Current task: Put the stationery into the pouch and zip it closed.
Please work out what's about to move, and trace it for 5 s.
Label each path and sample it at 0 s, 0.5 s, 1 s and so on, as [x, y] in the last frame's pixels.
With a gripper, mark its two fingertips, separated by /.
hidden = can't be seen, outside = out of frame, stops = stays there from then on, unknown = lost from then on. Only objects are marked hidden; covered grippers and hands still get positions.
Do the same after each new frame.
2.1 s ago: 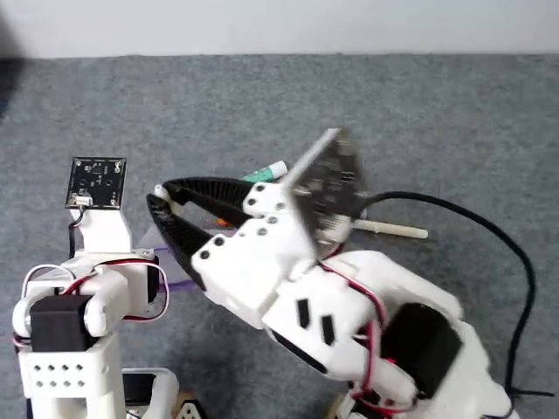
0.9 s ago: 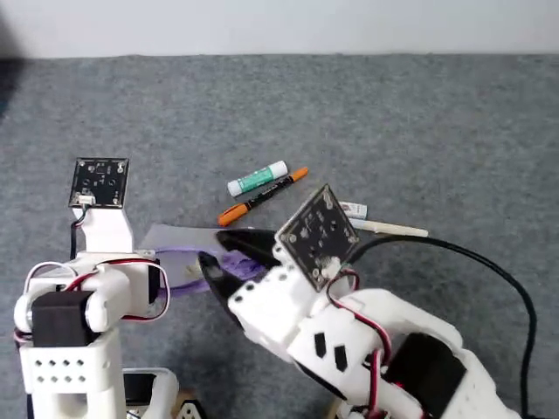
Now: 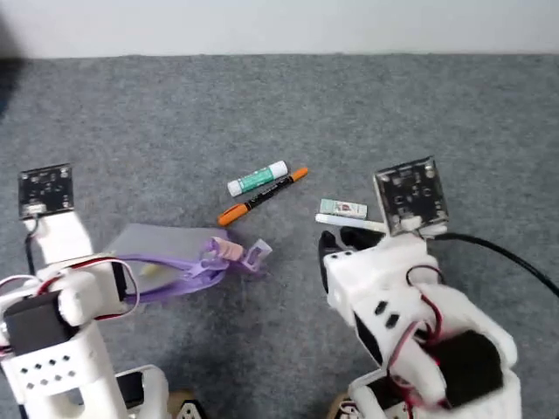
translucent pouch with purple zipper: [163, 262] [134, 264] [134, 264] [134, 264] [134, 264] [134, 264] [134, 264] [134, 264] [136, 264] [144, 260] [152, 258]
pale yellow pen: [154, 268] [121, 271] [121, 271] [121, 271] [121, 271] [121, 271] [121, 271] [121, 271] [123, 271] [132, 266] [142, 263]
orange and black marker: [263, 196] [263, 196] [263, 196] [263, 196] [263, 196] [266, 196] [278, 197] [276, 191] [254, 187] [221, 198] [240, 198]
left gripper: [106, 283]/[103, 275] [80, 291]/[77, 284] [80, 291]/[77, 284] [80, 291]/[77, 284] [80, 291]/[77, 284] [80, 291]/[77, 284] [80, 291]/[77, 284] [80, 291]/[77, 284] [82, 289]/[79, 282] [91, 284]/[89, 277] [99, 280]/[97, 273]
right gripper: [326, 232]/[342, 230] [348, 236]/[369, 230] [321, 208]/[345, 201] [275, 188]/[299, 189] [257, 191]/[280, 195] [259, 194]/[281, 198] [272, 196]/[282, 198] [271, 189]/[281, 191] [248, 185]/[260, 183] [210, 200]/[226, 190] [229, 202]/[247, 191]

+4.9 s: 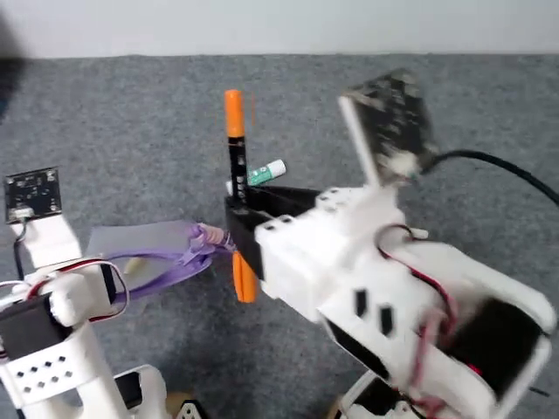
translucent pouch with purple zipper: [148, 258] [164, 257] [180, 256] [183, 256] [186, 256] stops
pale yellow pen: [137, 264] [159, 262] [182, 261] [186, 261] hidden [177, 258] stops
orange and black marker: [239, 196] [244, 202] [250, 208] [177, 229] [157, 250] [180, 258] [186, 259] stops
left gripper: [97, 281]/[94, 274] [109, 276]/[107, 268] [121, 270]/[120, 262] [123, 269]/[122, 261] stops
right gripper: [228, 200]/[246, 189] [234, 210]/[252, 197] [240, 221]/[257, 204] [166, 241]/[182, 221] [148, 256]/[161, 239] [172, 247]/[186, 223] [279, 204]/[286, 191] [342, 216]/[353, 204] [350, 226]/[363, 211] [348, 233]/[363, 213] [343, 237]/[360, 215]

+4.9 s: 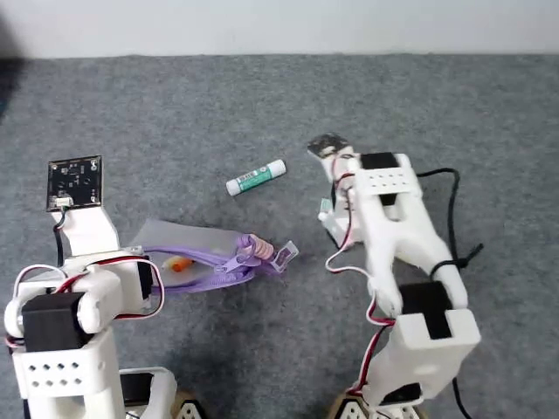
orange and black marker: [188, 261] [188, 261] [188, 261] [188, 261] [188, 261] [188, 261] [188, 261] [188, 264] [180, 260] [174, 257] [174, 257]
pale blue and cream pen: [372, 226] hidden [355, 261] [363, 265] [350, 275] [295, 273] [222, 252] [170, 255] [179, 258] [185, 261] [185, 261]
eraser in mint sleeve: [343, 209] hidden hidden hidden [327, 200] hidden [327, 200] [327, 200] hidden hidden [327, 200]
right gripper: [347, 238]/[363, 215] [330, 233]/[344, 214] [323, 232]/[332, 225] [324, 227]/[333, 220] [308, 235]/[320, 224] [263, 234]/[281, 217] [192, 220]/[209, 200] [129, 247]/[141, 226] [195, 215]/[206, 199] [262, 192]/[272, 181] [317, 203]/[327, 193]

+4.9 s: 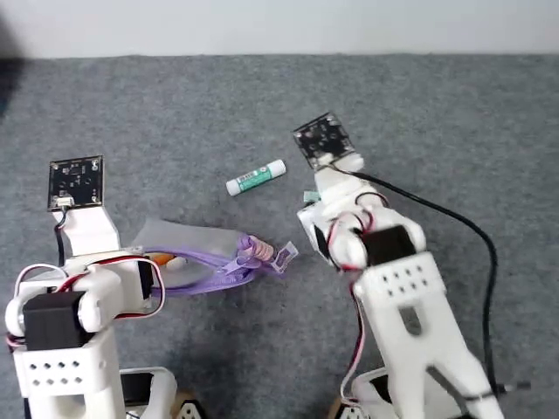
eraser in mint sleeve: [327, 200] [327, 200] hidden hidden hidden hidden [280, 224] [201, 244] [177, 262] [197, 255] [201, 252]
right gripper: [317, 203]/[327, 194] [317, 205]/[330, 191] [314, 211]/[330, 189] [316, 212]/[329, 189] [319, 211]/[329, 194] [320, 216]/[332, 201] [270, 233]/[288, 216] [187, 256]/[208, 234] [164, 271]/[182, 248] [178, 266]/[199, 235] [178, 260]/[196, 232]

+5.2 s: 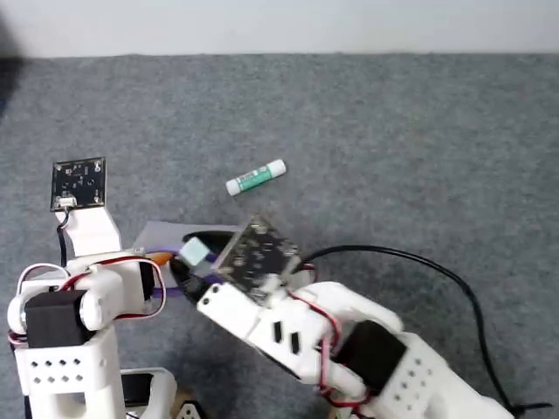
eraser in mint sleeve: [195, 256] [185, 265] hidden hidden hidden hidden hidden hidden hidden hidden hidden
right gripper: [172, 261]/[185, 238] [167, 273]/[179, 251] [185, 263]/[195, 246] [217, 238]/[227, 225] [255, 199]/[266, 186] [259, 190]/[270, 173] [252, 192]/[258, 172] [250, 190]/[250, 171] [246, 181]/[249, 167] [238, 160]/[249, 148] [245, 149]/[261, 135]

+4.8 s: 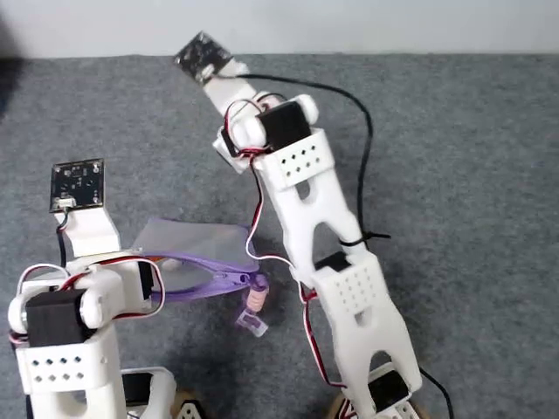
translucent pouch with purple zipper: [193, 259] [182, 255] stops
orange and black marker: [169, 256] [161, 248] [161, 247] [161, 247] [161, 247] hidden hidden hidden hidden hidden hidden
pale blue and cream pen: [182, 261] [171, 255] [171, 254] [171, 254] [171, 254] hidden hidden hidden hidden hidden hidden
green and white glue stick: hidden [275, 155] [273, 242] [279, 313] [195, 260] [169, 255] [170, 261] [169, 259] [168, 257] stops
left gripper: [127, 274]/[126, 266] [116, 264]/[115, 257] stops
right gripper: [236, 143]/[249, 131] [259, 159]/[279, 142] [244, 242]/[277, 220] [247, 312]/[275, 282] [165, 264]/[191, 231] [142, 258]/[162, 229] [145, 266]/[164, 236] [183, 282]/[204, 254] [220, 298]/[243, 272] [258, 313]/[283, 290] [251, 305]/[274, 288]

